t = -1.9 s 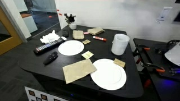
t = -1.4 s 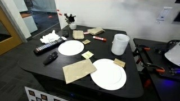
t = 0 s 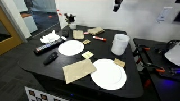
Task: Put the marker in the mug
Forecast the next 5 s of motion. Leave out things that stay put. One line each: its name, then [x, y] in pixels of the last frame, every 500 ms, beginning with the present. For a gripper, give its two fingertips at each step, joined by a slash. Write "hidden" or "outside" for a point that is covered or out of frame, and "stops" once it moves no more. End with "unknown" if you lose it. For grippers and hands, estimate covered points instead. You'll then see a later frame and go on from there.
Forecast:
red and white marker: [100, 39] [100, 39] [100, 39] [100, 39] [100, 39] [100, 39] [100, 39] [100, 39] [100, 38] [99, 37] [99, 30]
gripper: [117, 8]/[115, 11] [111, 18]/[108, 21] [108, 23]/[105, 27] [107, 23]/[103, 27] [103, 27]/[99, 31] [101, 30]/[96, 34] [99, 33]/[95, 37] [96, 36]/[93, 38] [94, 36]/[93, 37] [93, 36]/[92, 36] [91, 29]/[91, 30]

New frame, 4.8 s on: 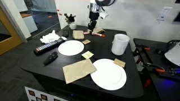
red and white marker: [97, 35] [100, 24] [103, 19] [106, 13] [107, 13] [105, 16] [105, 17] [106, 17] [107, 16] [112, 13] [117, 11]
gripper: [91, 32]/[91, 33] [93, 23]/[92, 24] [96, 14]/[95, 15] [98, 11]/[97, 12] [98, 12]/[97, 12] [95, 17]/[95, 17] [96, 17]/[97, 17] [96, 16]/[98, 15] [99, 14]/[102, 13] [107, 9]/[111, 7] [116, 4]/[121, 2]

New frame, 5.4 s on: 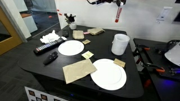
red and white marker: [119, 13] [122, 15] [125, 18] [126, 21] [126, 24] [126, 29] [125, 33] [123, 40] [121, 46] stops
gripper: [120, 5]/[124, 4] [124, 6]/[128, 5] [127, 9]/[131, 8] [128, 12]/[132, 10] [128, 16]/[132, 14] [128, 21]/[131, 19] [127, 26]/[130, 24] [123, 30]/[131, 26] [119, 28]/[133, 21] [121, 15]/[136, 7] [123, 1]/outside

